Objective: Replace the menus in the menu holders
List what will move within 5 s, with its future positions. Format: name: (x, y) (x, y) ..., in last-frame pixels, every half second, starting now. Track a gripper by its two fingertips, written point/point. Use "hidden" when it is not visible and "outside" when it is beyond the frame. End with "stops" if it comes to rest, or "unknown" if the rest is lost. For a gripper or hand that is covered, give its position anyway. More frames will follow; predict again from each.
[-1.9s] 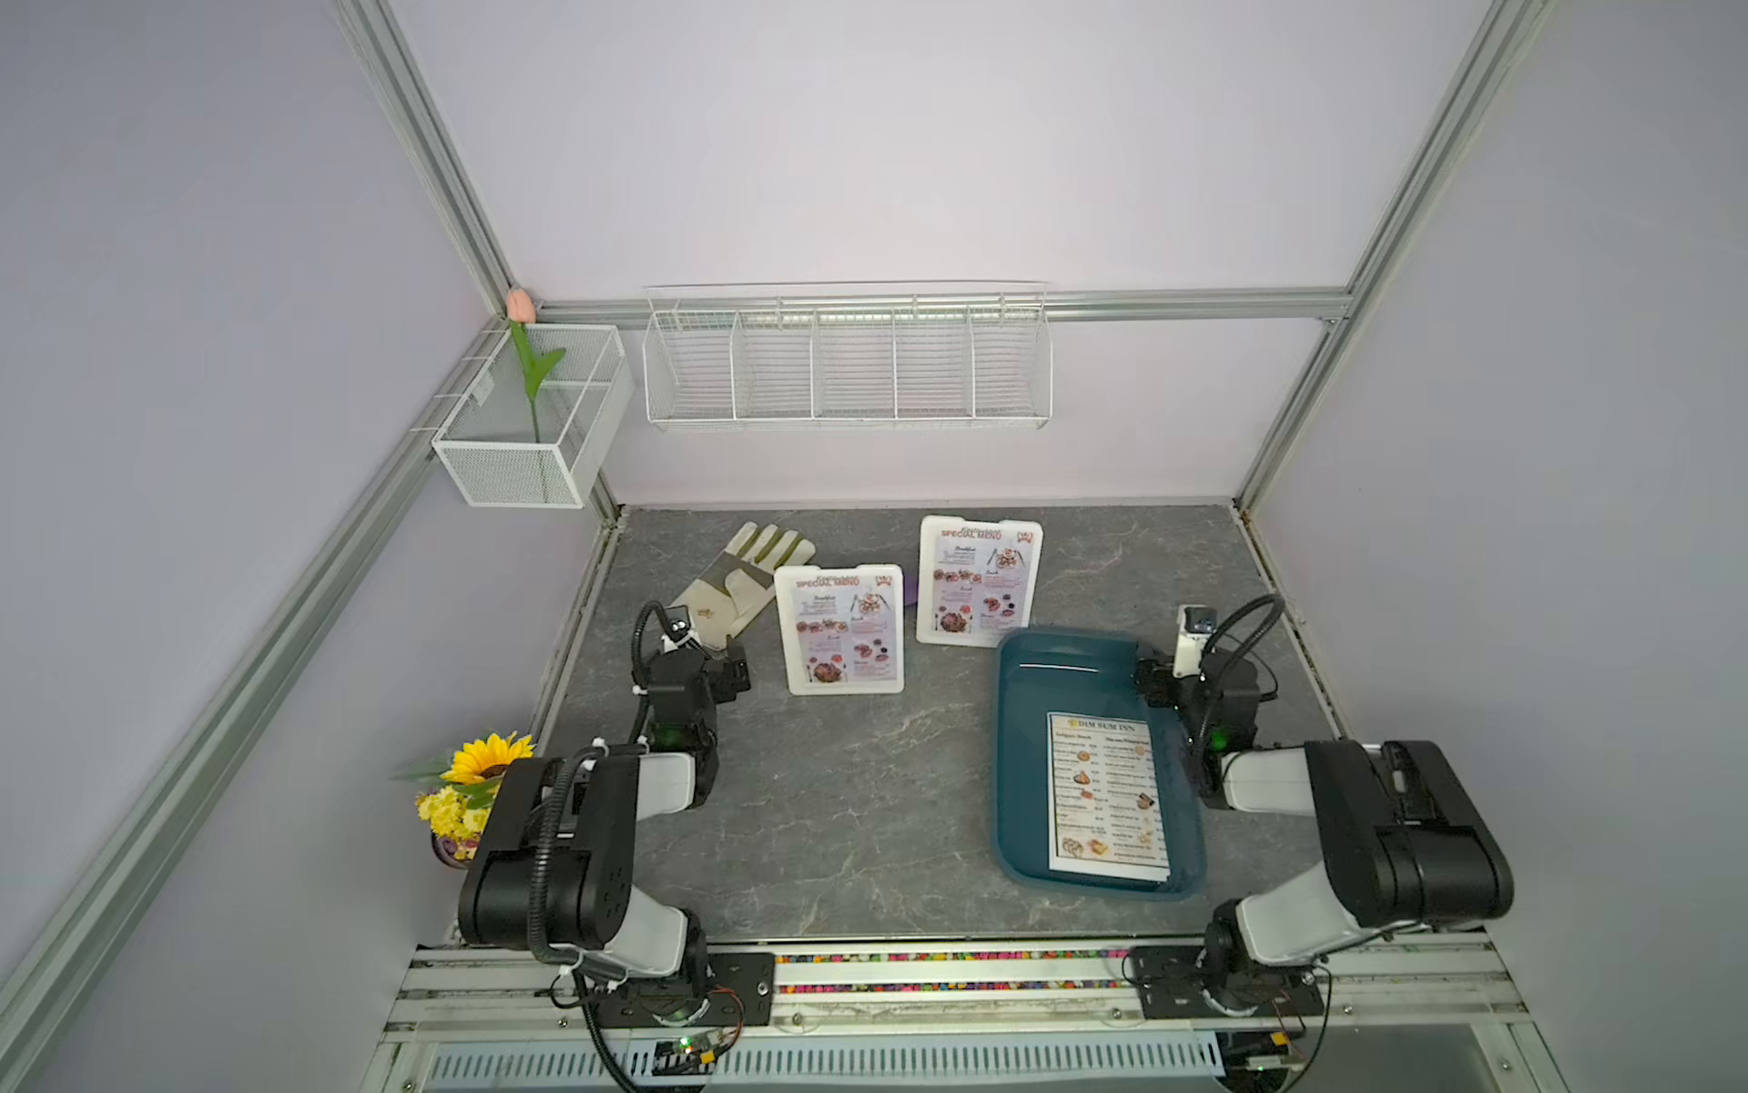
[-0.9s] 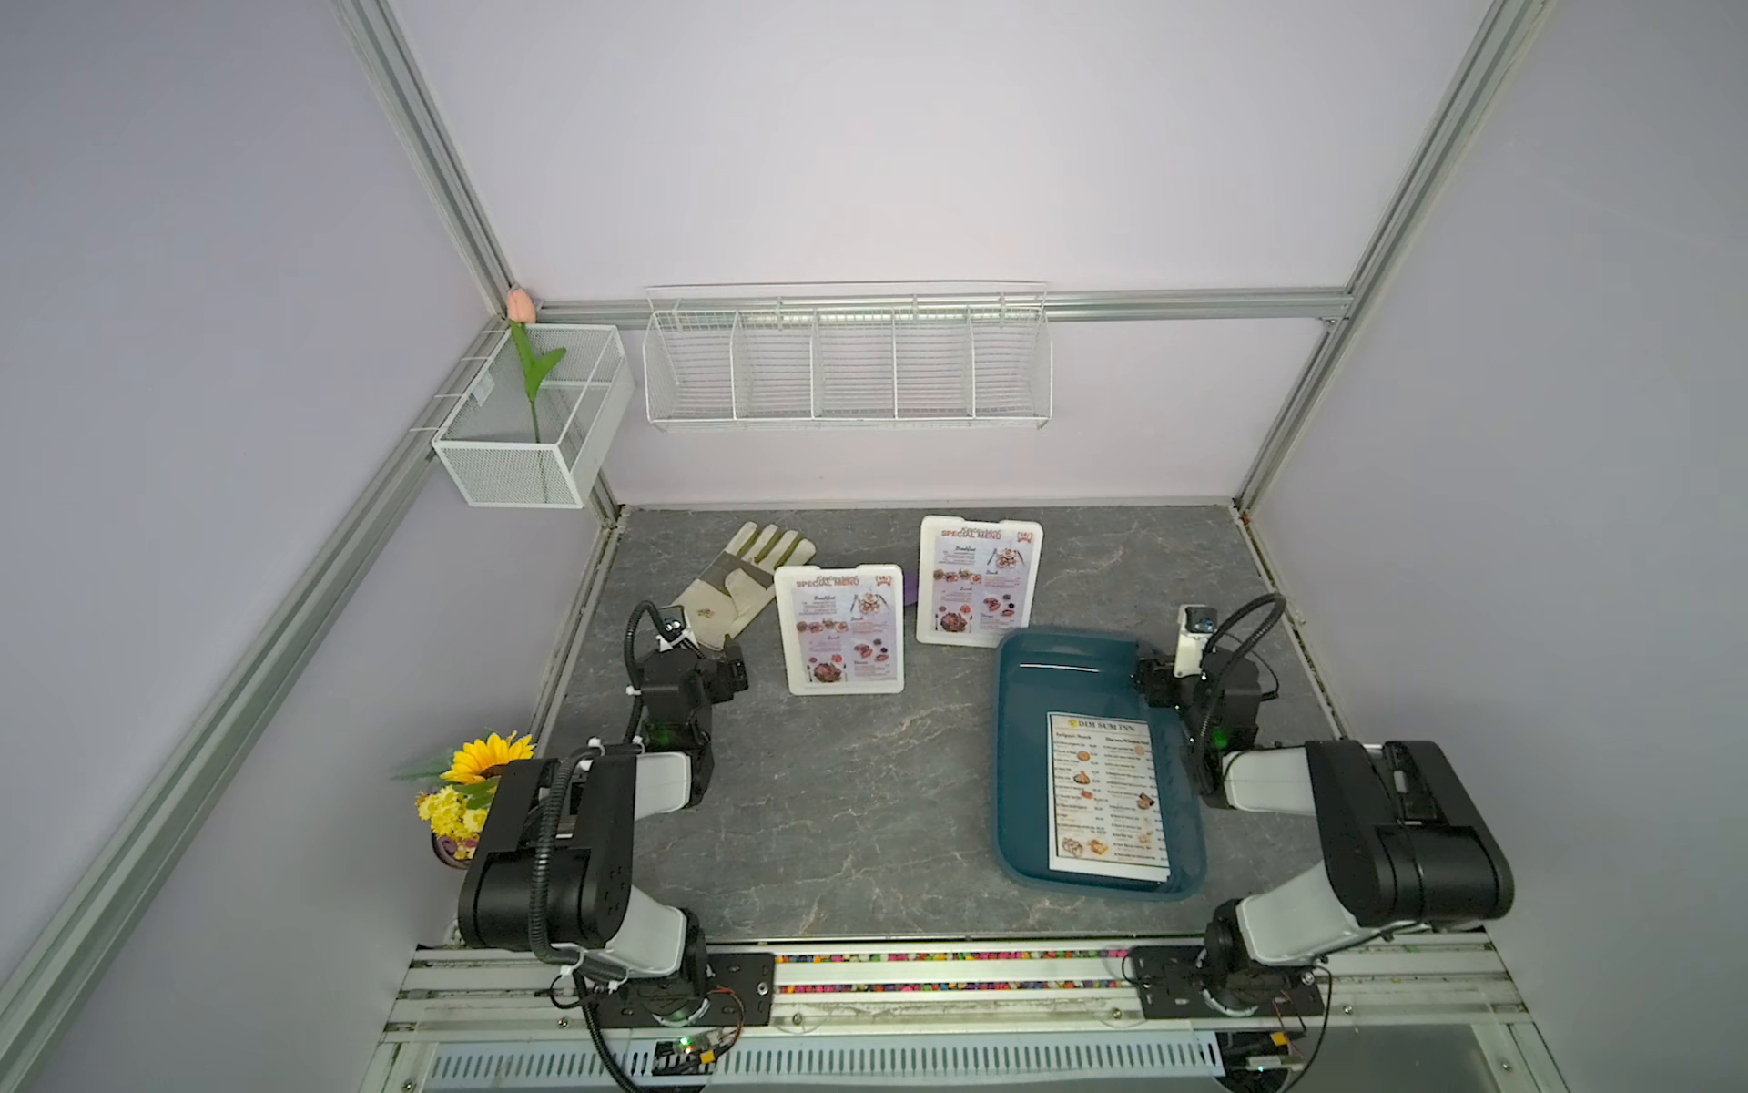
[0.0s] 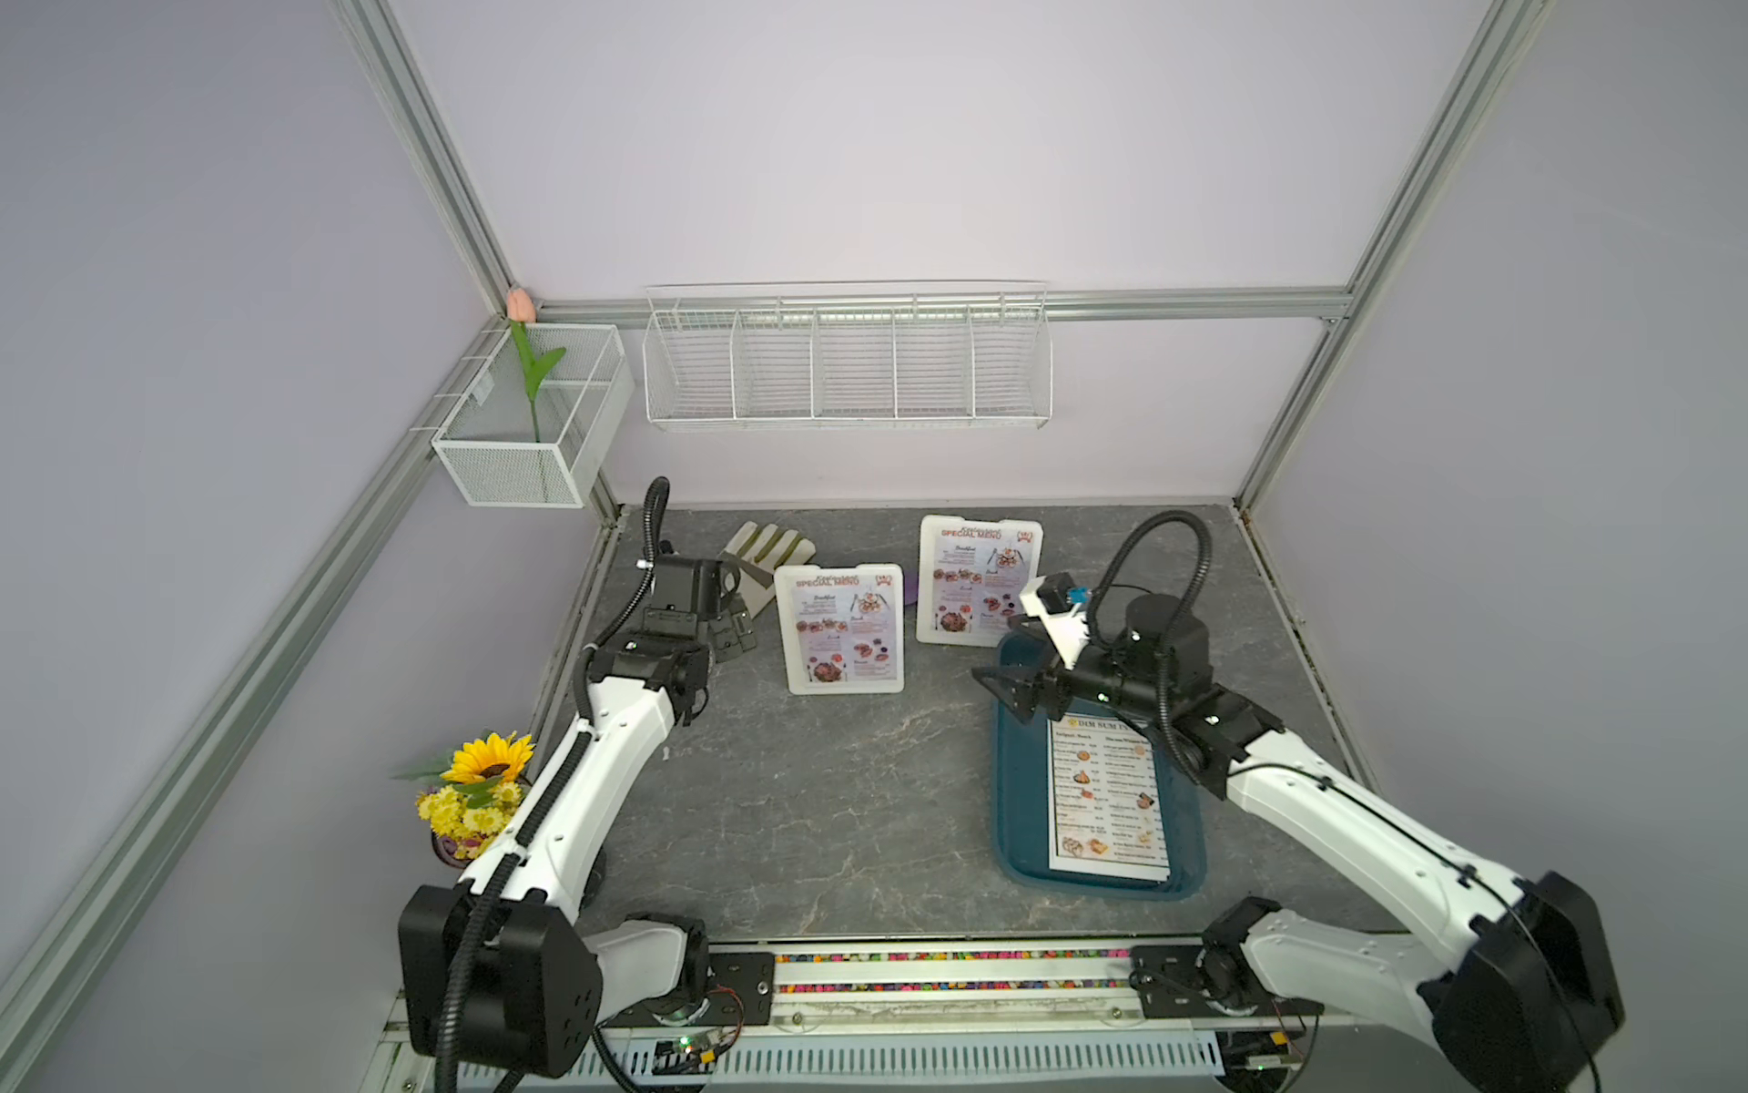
left gripper: (743, 607)/(746, 648) (768, 629)/(771, 670) (781, 628)/(789, 667) (833, 623)/(836, 656) (819, 620)/(819, 653) (806, 618)/(808, 651) stops
right gripper: (1019, 716)/(975, 672) (923, 682)/(886, 645) (893, 686)/(849, 653) (904, 719)/(855, 683) (912, 612)/(882, 577) (895, 634)/(876, 594) (881, 639)/(867, 598) stops

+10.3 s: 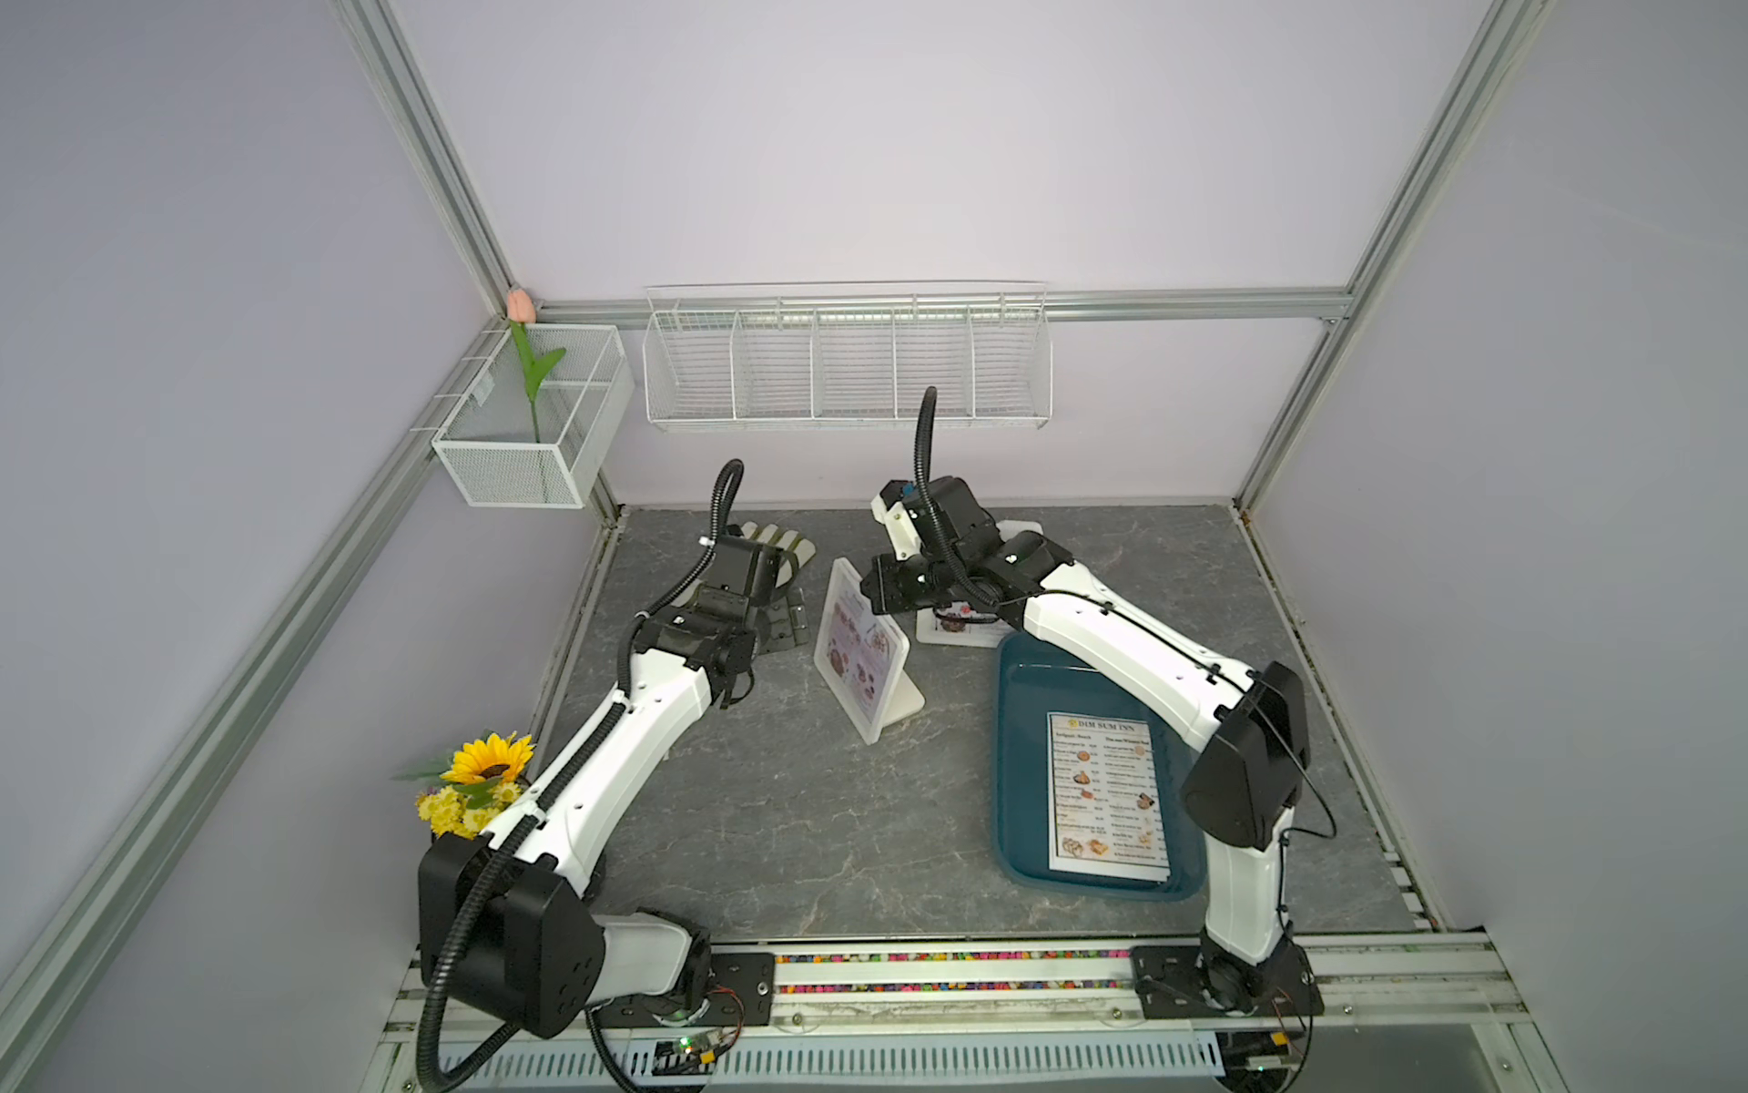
pink special menu sheet: (860, 650) (863, 637) (877, 612) (877, 609) (877, 609) (848, 644) (820, 680) (793, 736) (784, 813) stops
left gripper: (795, 612)/(795, 648) (797, 609)/(800, 645) (800, 587)/(800, 626) (792, 579)/(792, 618) (795, 579)/(797, 618) (772, 570)/(778, 606) (750, 560)/(758, 594) (731, 553)/(742, 586) (721, 561)/(731, 593) (723, 578)/(730, 610) (754, 601)/(758, 635)
right gripper: (869, 596)/(863, 585) (877, 582)/(874, 571) (893, 541)/(888, 530) (934, 571)/(909, 533) (904, 587)/(899, 577) (871, 626)/(865, 616) (838, 664)/(832, 655) (808, 707)/(802, 699) (807, 747)/(788, 734) (838, 713)/(803, 686) (889, 663)/(859, 626)

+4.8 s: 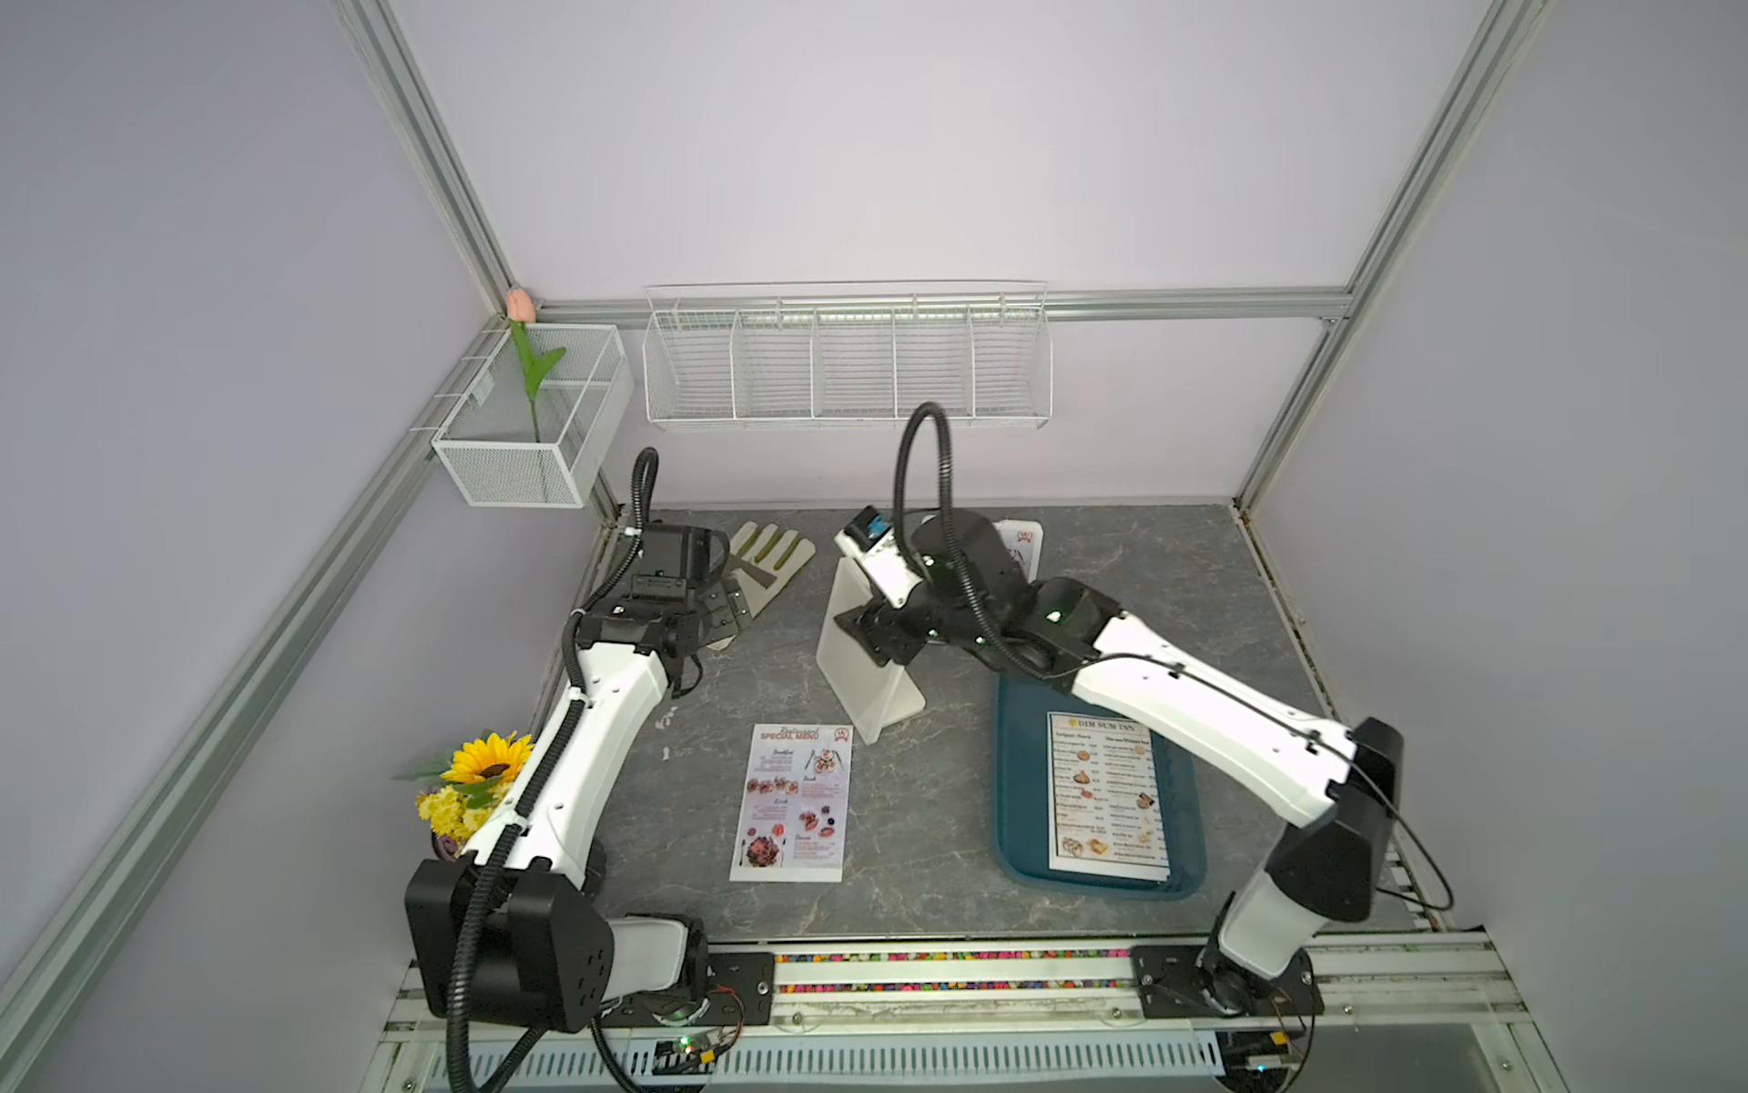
left gripper: (737, 596)/(743, 628) (778, 609)/(781, 645) (787, 615)/(789, 650) (784, 612)/(787, 648) (834, 638)/(834, 677) (936, 719)/(927, 768) (1001, 762)/(985, 809) (1024, 756)/(1009, 802) stops
right gripper: (871, 659)/(836, 620) (915, 669)/(893, 634) (920, 661)/(899, 623) (890, 686)/(869, 648) (928, 665)/(911, 624) (1043, 709)/(1036, 660) (1084, 754)/(1094, 707) (1071, 721)/(1081, 678) (1048, 693)/(1052, 651) (1040, 726)/(1033, 687) (1056, 742)/(1043, 703)

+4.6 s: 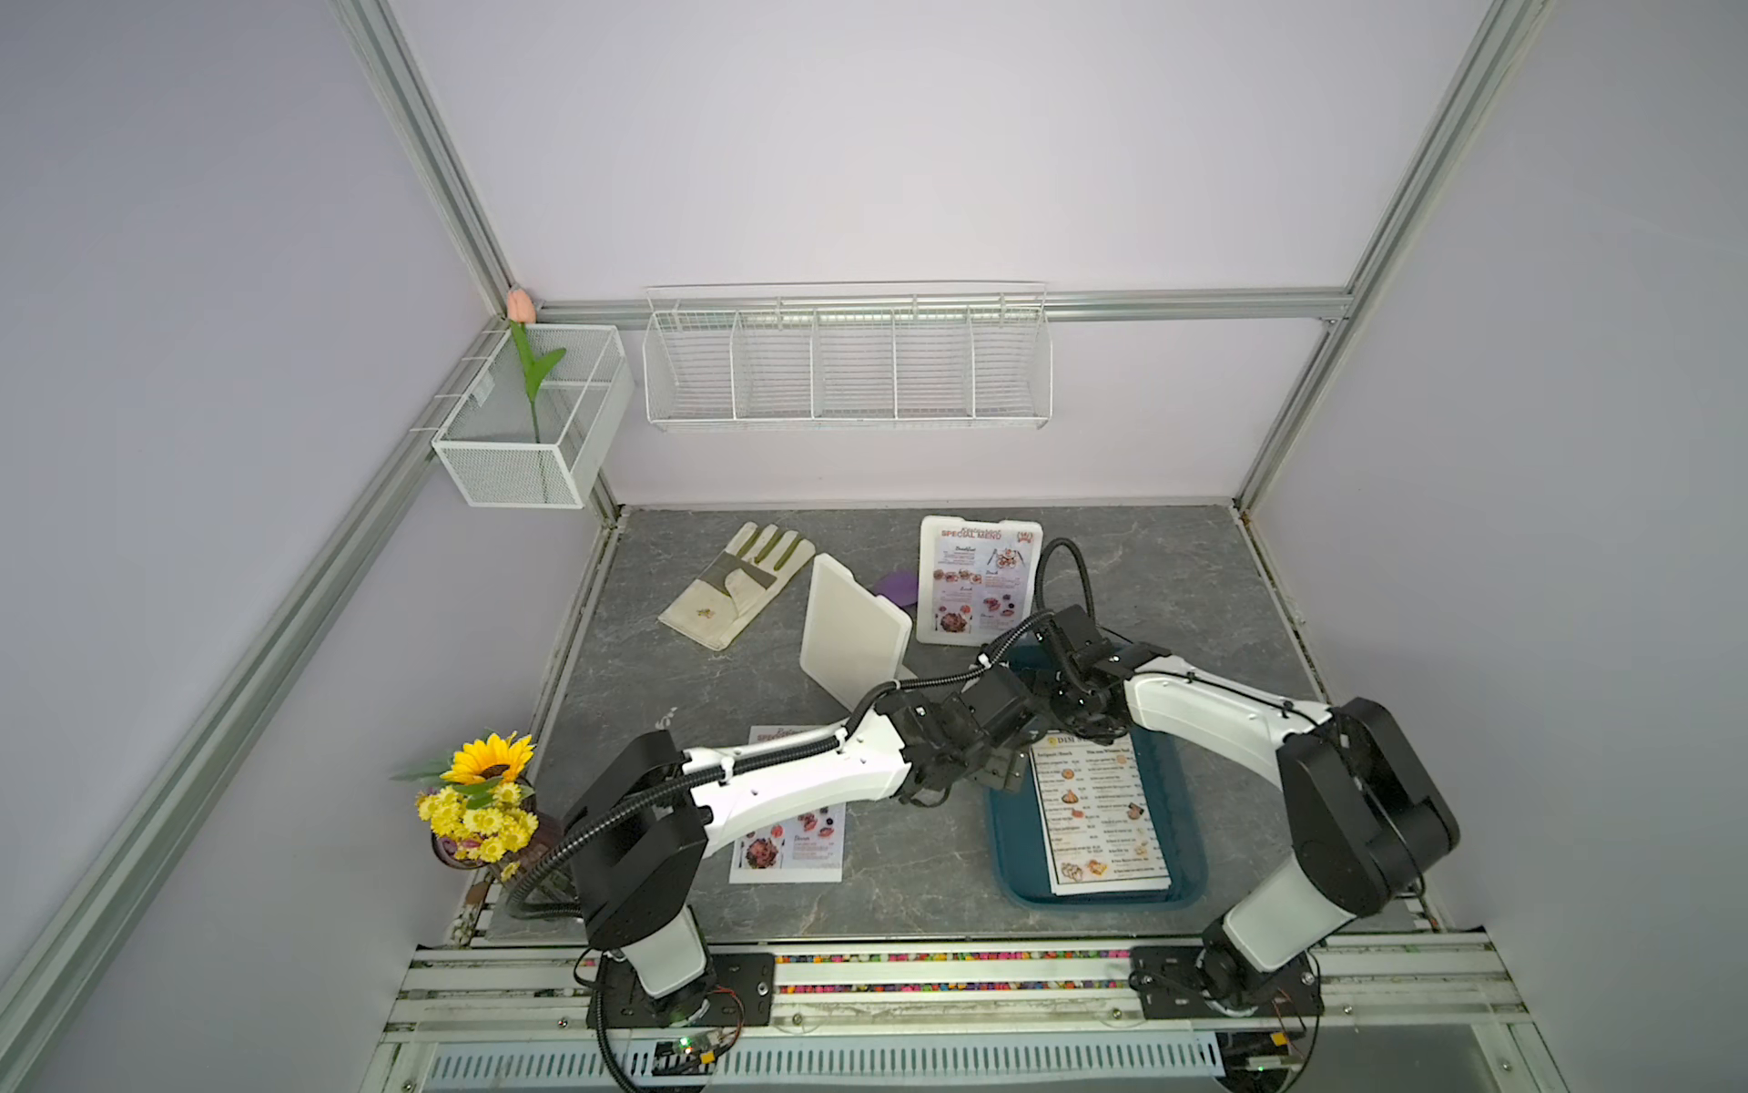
white and orange menu sheet: (1098, 809) (1099, 809) (1100, 809) (1101, 809) (1094, 808) (1087, 807) (1077, 805) (1068, 803) stops
right gripper: (1038, 732)/(1030, 694) (1061, 744)/(1046, 705) (1083, 756)/(1062, 716) (1106, 768)/(1079, 727) (1103, 767)/(1074, 727) (1100, 766)/(1069, 727) (1097, 764)/(1063, 726) (1077, 731)/(1068, 693) (1052, 737)/(1059, 692) (1042, 754)/(1049, 706) (1041, 754)/(1049, 707)

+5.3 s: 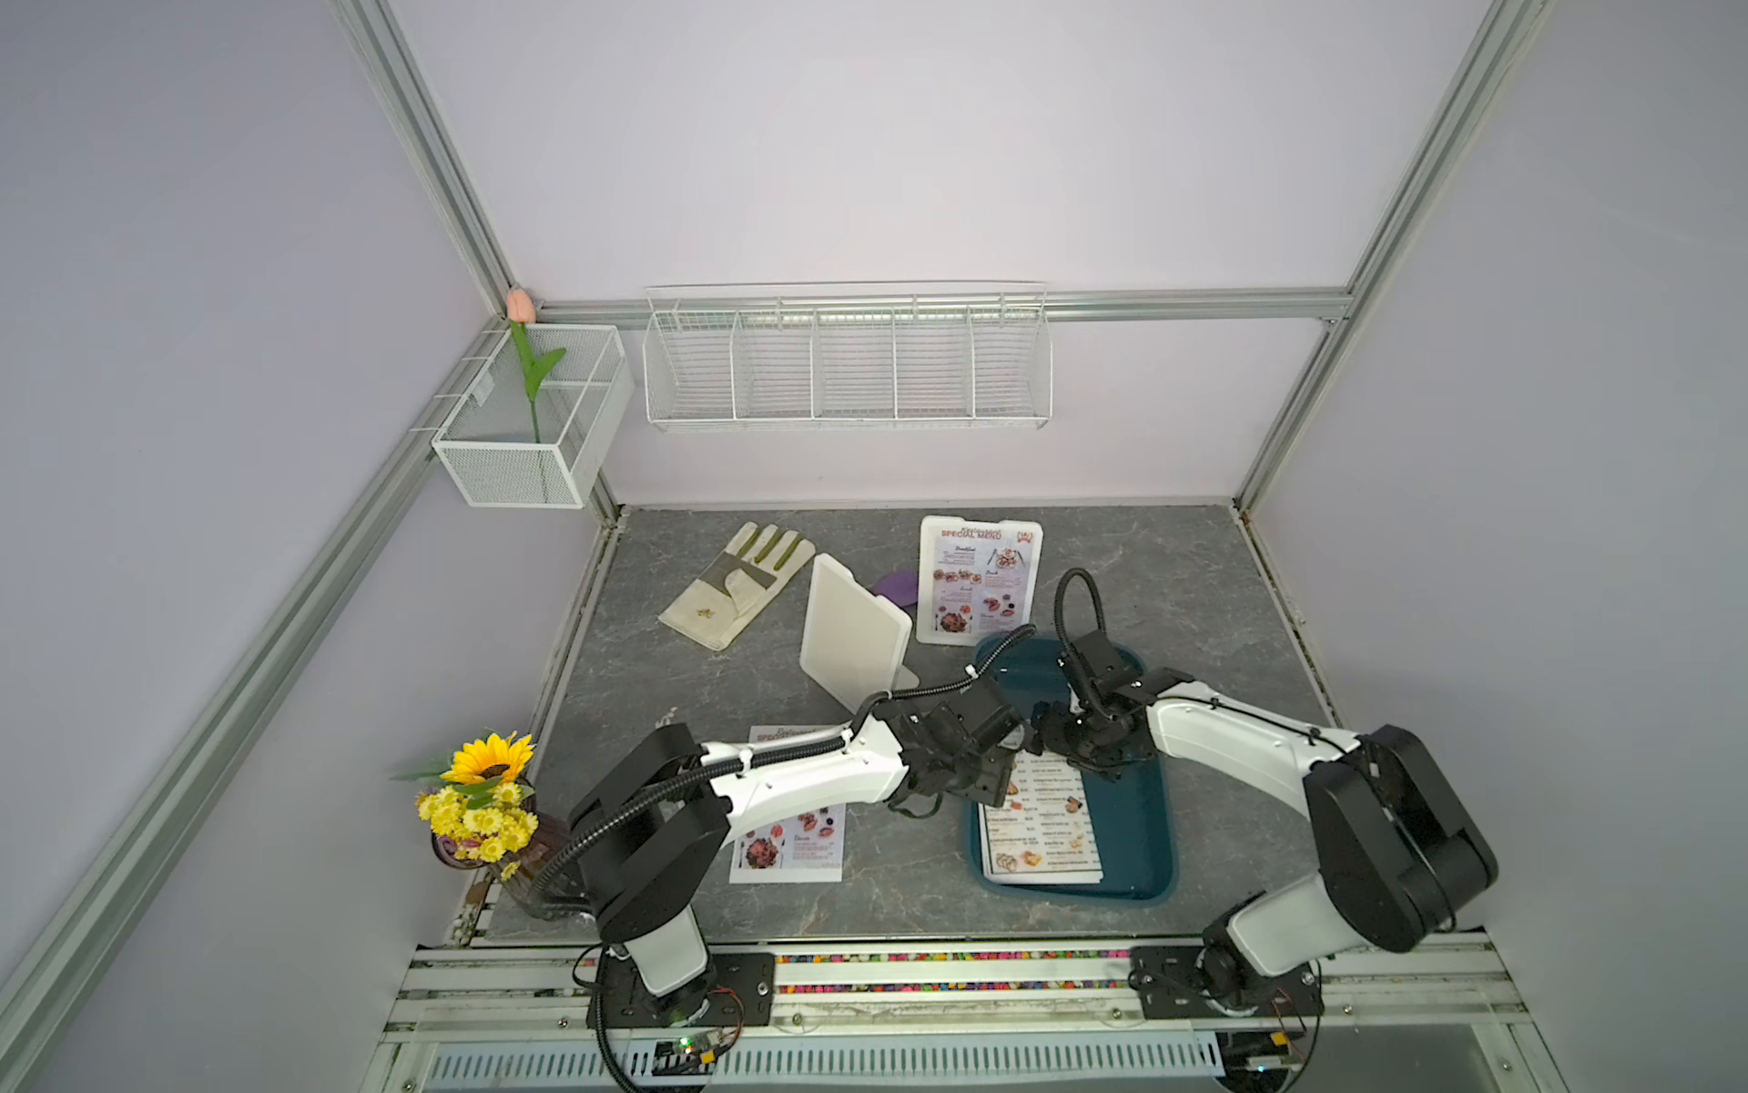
white and orange menu sheet: (1038, 801) (1021, 803) (1018, 803) (1016, 803) (1016, 803) (1016, 801) (1011, 795) (994, 765) (973, 730) (938, 675) (940, 639)
white and orange menu sheet: hidden hidden hidden hidden (1022, 806) (1024, 806) (1030, 803) (1033, 799) (1037, 795) (1047, 793) (1054, 792)
left gripper: (1011, 762)/(1000, 806) (1007, 752)/(996, 790) (998, 759)/(988, 796) (988, 772)/(980, 800) (986, 779)/(978, 792) (989, 779)/(983, 792) (986, 776)/(978, 790) (983, 756)/(976, 768) (976, 737)/(970, 748) (952, 717)/(947, 728) (950, 697)/(945, 710)
right gripper: (1027, 751)/(1035, 708) (1022, 760)/(1027, 714) (1021, 765)/(1029, 719) (1019, 764)/(1027, 718) (1019, 760)/(1027, 713) (1024, 757)/(1032, 710) (1027, 754)/(1035, 708) (1038, 747)/(1046, 700) (1046, 743)/(1054, 697) (1048, 757)/(1054, 710) (1046, 713)/(1041, 667)

